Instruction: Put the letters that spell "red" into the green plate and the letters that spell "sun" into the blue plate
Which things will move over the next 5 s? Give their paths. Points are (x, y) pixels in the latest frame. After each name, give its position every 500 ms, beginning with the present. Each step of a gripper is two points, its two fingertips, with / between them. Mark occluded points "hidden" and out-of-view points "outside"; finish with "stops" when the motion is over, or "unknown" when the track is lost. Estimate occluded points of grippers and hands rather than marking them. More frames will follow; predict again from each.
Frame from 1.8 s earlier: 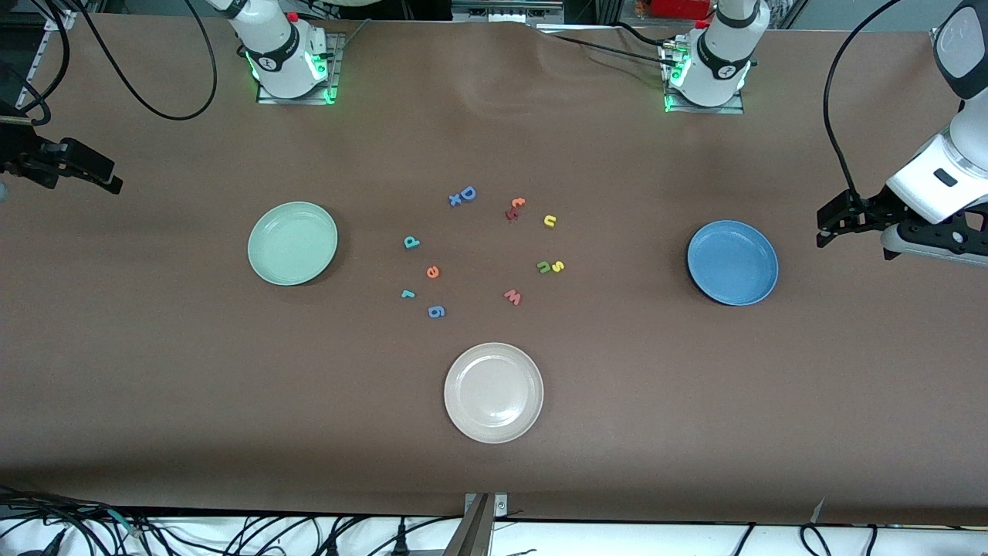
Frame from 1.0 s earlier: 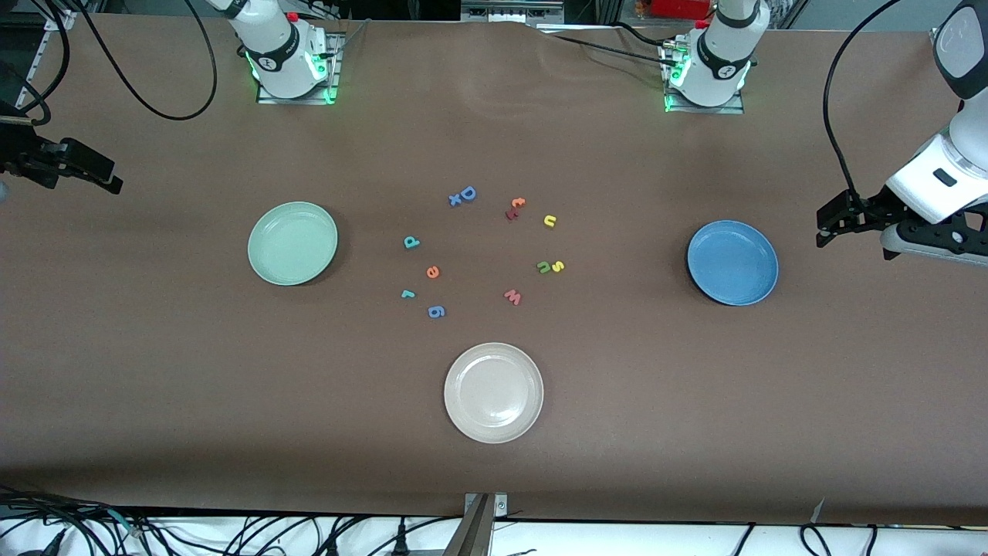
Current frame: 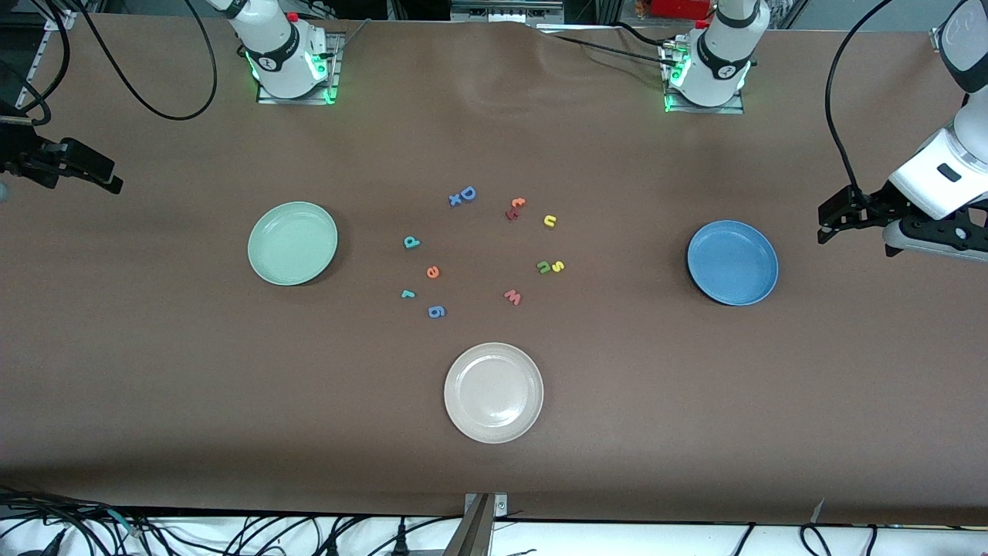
robot's left gripper: (822, 237)/(884, 249) (816, 236)/(877, 249) (805, 236)/(866, 250) (783, 236)/(841, 252) (696, 234)/(749, 249) (636, 253)/(682, 263) (601, 254)/(645, 267) (593, 254)/(629, 279) (564, 228)/(597, 247) (554, 214)/(588, 227) (540, 210)/(573, 219)
robot's right gripper: (59, 183)/(118, 188) (80, 172)/(138, 175) (116, 175)/(173, 175) (190, 218)/(244, 212) (277, 252)/(329, 241) (363, 274)/(410, 265) (406, 275)/(440, 270) (418, 275)/(444, 271) stops

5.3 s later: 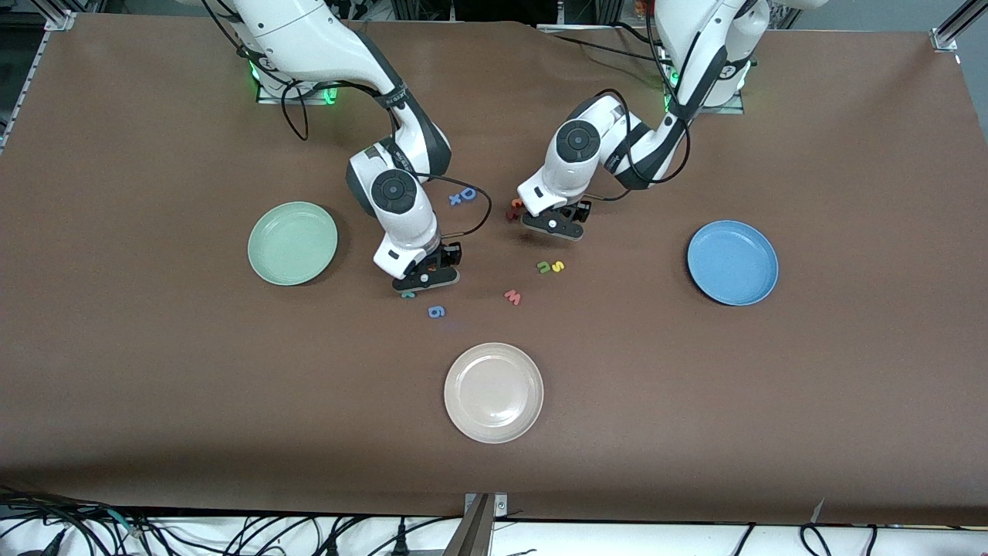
robot's left gripper: (534, 211)/(567, 219) (533, 211)/(562, 219) (538, 213)/(558, 219) (541, 215)/(553, 219) (558, 232)/(568, 236) (623, 264)/(633, 269) (685, 274)/(695, 281) (716, 263)/(725, 270) (717, 256)/(727, 264) (708, 248)/(736, 271) (663, 256)/(698, 280)
robot's right gripper: (422, 274)/(445, 270) (423, 274)/(444, 271) (425, 274)/(440, 272) (427, 275)/(439, 273) (405, 277)/(418, 275) (340, 265)/(353, 263) (279, 245)/(292, 243) (280, 241)/(294, 240) (269, 244)/(304, 242) (313, 239)/(347, 241) (351, 232)/(379, 244)

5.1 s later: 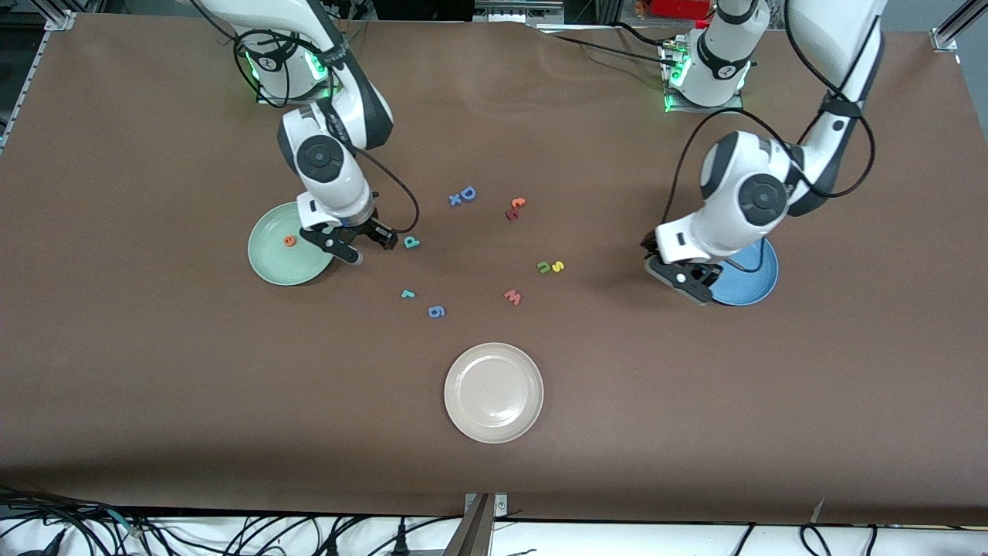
robot's left gripper: (648, 256)/(684, 279) (598, 257)/(629, 286) (571, 256)/(596, 287) (555, 252)/(578, 283) (548, 251)/(569, 282) (550, 259)/(563, 279) (554, 266)/(560, 276) (585, 287)/(593, 297) (662, 292)/(671, 301) (711, 278)/(720, 287) (718, 263)/(727, 272)
robot's right gripper: (358, 232)/(385, 247) (392, 245)/(409, 269) (399, 245)/(414, 270) (400, 237)/(412, 262) (405, 236)/(414, 257) (406, 236)/(415, 255) (406, 237)/(414, 254) (408, 241)/(413, 251) (403, 235)/(408, 245) (346, 233)/(354, 243) (302, 234)/(311, 243)

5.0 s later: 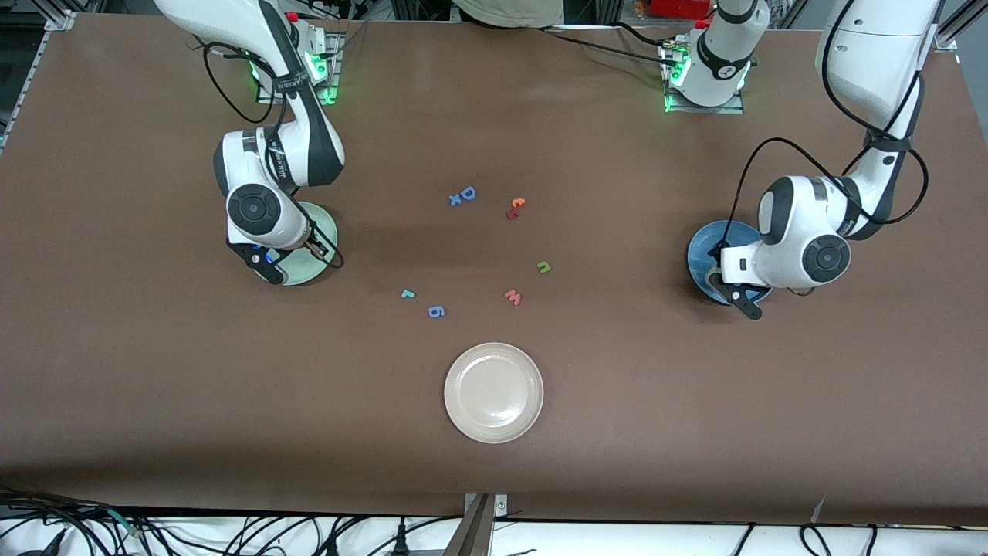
robot's left gripper: (718, 263)/(728, 271) (727, 262)/(739, 272) (698, 265)/(727, 294) (613, 254)/(645, 282) (567, 256)/(592, 288) (550, 258)/(566, 293) (541, 255)/(555, 290) (540, 256)/(554, 290) (543, 270)/(548, 283) (558, 282)/(564, 294) (653, 282)/(662, 294)
robot's right gripper: (301, 235)/(311, 243) (300, 233)/(312, 244) (297, 231)/(321, 252) (332, 243)/(361, 259) (348, 279)/(386, 295) (389, 289)/(410, 300) (396, 290)/(416, 300) (402, 293)/(414, 299) (404, 295)/(414, 300) (369, 295)/(380, 299) (287, 261)/(300, 264)

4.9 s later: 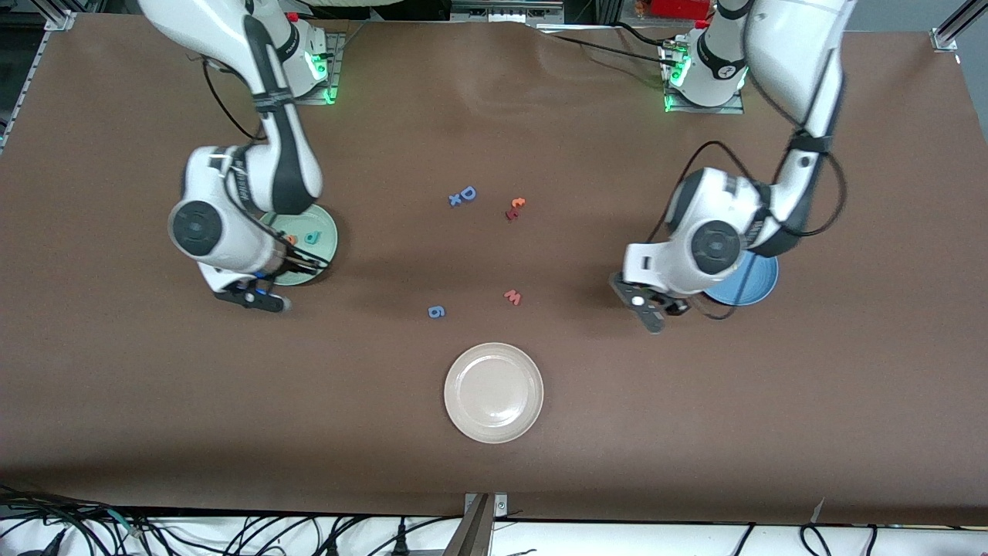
robot's left gripper: (641, 284)/(650, 296) (717, 266)/(728, 275) (736, 250)/(748, 256) (739, 249)/(757, 258) (761, 260)/(801, 280) (801, 230)/(855, 255) (795, 212)/(852, 233) (800, 213)/(857, 234) (824, 212)/(884, 230) stops
robot's right gripper: (295, 267)/(308, 270) (269, 233)/(280, 236) (264, 237)/(275, 240) (253, 233)/(286, 242) (222, 243)/(266, 254) (168, 257)/(218, 268) (129, 225)/(182, 232) (102, 188)/(156, 194) (72, 173)/(129, 178) (72, 192)/(130, 196) (78, 192)/(136, 195)

